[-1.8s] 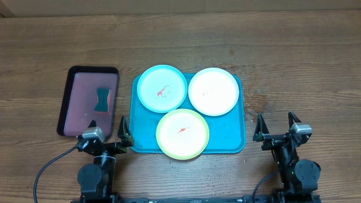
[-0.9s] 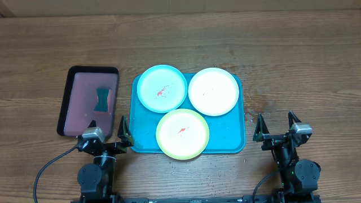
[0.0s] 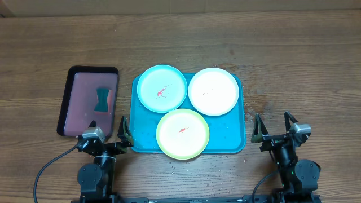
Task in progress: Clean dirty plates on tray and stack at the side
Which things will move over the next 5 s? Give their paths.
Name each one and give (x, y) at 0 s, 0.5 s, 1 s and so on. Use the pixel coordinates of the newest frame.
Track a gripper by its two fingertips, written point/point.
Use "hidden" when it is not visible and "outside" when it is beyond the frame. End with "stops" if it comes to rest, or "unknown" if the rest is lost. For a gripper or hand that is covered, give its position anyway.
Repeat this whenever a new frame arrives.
yellow-green plate: (182, 134) (182, 134) (182, 134) (182, 134) (182, 134) (182, 134) (182, 134) (182, 134) (180, 134) (177, 132) (180, 123)
light blue plate: (162, 89) (162, 89) (162, 89) (162, 89) (162, 89) (162, 89) (162, 89) (162, 89) (162, 88) (161, 85) (159, 79)
robot's left gripper: (95, 122)/(123, 118) (92, 122)/(121, 117) (90, 113)/(120, 105) (86, 97)/(116, 90) (88, 95)/(117, 88) (88, 96)/(118, 89) (88, 96)/(118, 89) (88, 96)/(118, 89) (88, 96)/(118, 89) (88, 96)/(118, 89) (83, 95)/(114, 87)
robot's right gripper: (257, 115)/(285, 113) (256, 118)/(283, 116) (249, 109)/(275, 110) (222, 109)/(246, 109) (192, 122)/(217, 127) (190, 125)/(215, 131) (190, 125)/(215, 131) (192, 127)/(212, 136) (198, 130)/(209, 138) (202, 133)/(205, 135) (203, 134)/(204, 134)

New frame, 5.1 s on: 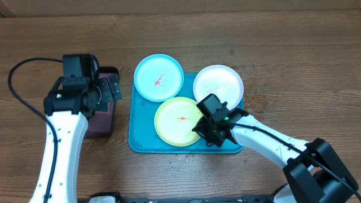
green and pink sponge: (103, 100) (103, 100) (103, 100) (99, 96) (94, 90) (87, 90) (90, 89) (115, 92) (140, 95) (165, 98) (178, 112)
robot's left gripper: (84, 94)/(114, 86) (92, 96)/(110, 91) (90, 101)/(107, 97) (100, 99)/(100, 99) (91, 88)/(92, 88) (83, 89)/(83, 89) (87, 87)/(87, 87) (87, 88)/(87, 88) (107, 96)/(107, 96) (165, 97)/(165, 97) (185, 116)/(185, 116)

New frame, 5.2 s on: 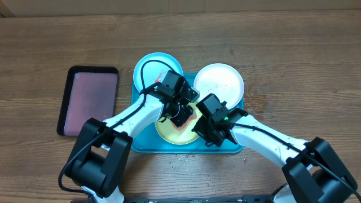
yellow-green plate: (181, 120) (181, 120) (181, 120) (181, 121) (185, 121) (199, 105) (193, 100) (181, 94) (185, 88) (189, 82) (230, 71)
green and pink sponge: (184, 117) (176, 109) (188, 117) (170, 106) (136, 90) (110, 90) (106, 94) stops
robot's left gripper: (182, 116)/(182, 116) (177, 108)/(177, 108) (186, 118)/(186, 118) (169, 100)/(169, 100) (131, 87)/(131, 87) (109, 86)/(109, 86) (105, 90)/(105, 90) stops
robot's right gripper: (203, 133)/(203, 134) (202, 134)/(203, 134) (202, 134)/(203, 134) (202, 134)/(202, 134) (210, 131)/(210, 131) (230, 109)/(230, 109) (222, 102)/(222, 102) (212, 96)/(212, 96) (214, 91)/(214, 91) (216, 87)/(216, 87) (262, 82)/(262, 82)

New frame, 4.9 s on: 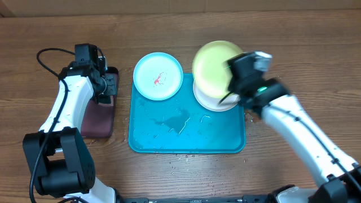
yellow-green plate: (219, 69) (276, 78) (278, 86) (272, 91) stops
light blue plate: (158, 76) (158, 76) (158, 76) (158, 76) (158, 76) (158, 76) (158, 76) (158, 76) (159, 77) (162, 86) (164, 103)
robot's right gripper: (250, 82)/(250, 82) (292, 100)/(292, 100) (293, 105)/(294, 107) (277, 94)/(282, 99) (226, 77)/(237, 79) (186, 83)/(198, 83) (174, 89)/(185, 90) (178, 87)/(185, 89) (180, 89)/(184, 90) (185, 98)/(186, 98) (190, 109)/(190, 109)

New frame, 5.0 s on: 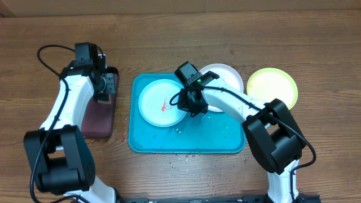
green and pink sponge: (105, 92) (106, 100) (106, 101) (104, 102) (102, 106) (103, 106) (104, 107) (102, 104) (94, 92) (92, 93) (92, 90)
robot's left gripper: (103, 89)/(103, 89) (102, 99)/(108, 99) (103, 99)/(106, 99) (97, 105)/(109, 104) (102, 110)/(102, 110) (96, 102)/(103, 101) (101, 107)/(103, 107) (99, 101)/(99, 101) (91, 93)/(91, 93) (91, 93)/(91, 93) (90, 90)/(90, 90)

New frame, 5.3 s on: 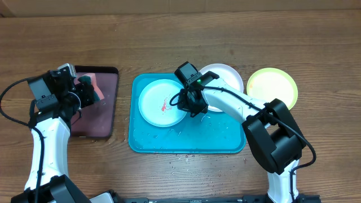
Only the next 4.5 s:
green and pink sponge: (92, 88) (83, 85) (82, 84) (98, 86) (125, 90) (152, 94) (159, 97) (158, 99) (173, 99) (166, 104)
robot's left gripper: (90, 88)/(90, 88) (78, 86)/(78, 86) (81, 84)/(81, 84) (81, 84)/(81, 84) (92, 95)/(92, 95) (144, 85)/(144, 85) (170, 101)/(170, 101) (158, 96)/(158, 96) (170, 98)/(170, 98) (155, 104)/(155, 104)

